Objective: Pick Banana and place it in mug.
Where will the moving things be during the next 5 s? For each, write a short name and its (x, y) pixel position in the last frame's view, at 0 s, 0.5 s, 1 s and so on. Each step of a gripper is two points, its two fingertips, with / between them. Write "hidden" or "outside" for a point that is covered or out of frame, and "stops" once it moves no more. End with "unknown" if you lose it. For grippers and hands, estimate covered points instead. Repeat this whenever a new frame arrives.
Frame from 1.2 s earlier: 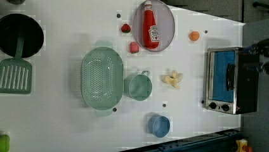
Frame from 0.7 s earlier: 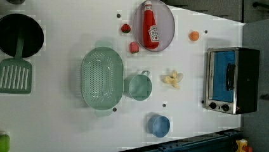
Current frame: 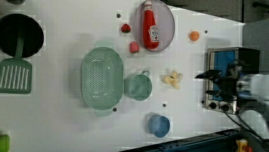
peeled toy banana: (173, 79) (173, 79) (173, 79) (175, 78) (184, 74) (210, 75) (226, 82) (182, 85) (150, 90) (144, 93) (140, 88)
black robot gripper: (195, 78)/(206, 92) (179, 74)/(190, 87) (170, 78)/(179, 88) (167, 79)/(173, 85) (177, 76)/(181, 81) (203, 79)/(208, 84) (218, 86)/(225, 93) (174, 90)/(181, 96) (143, 94)/(149, 100) (139, 94)/(145, 103) (142, 85)/(152, 102)

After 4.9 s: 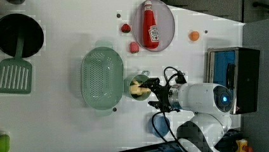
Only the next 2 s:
black robot gripper: (139, 87)/(148, 103) (156, 80)/(167, 99) (195, 71)/(208, 94) outside outside

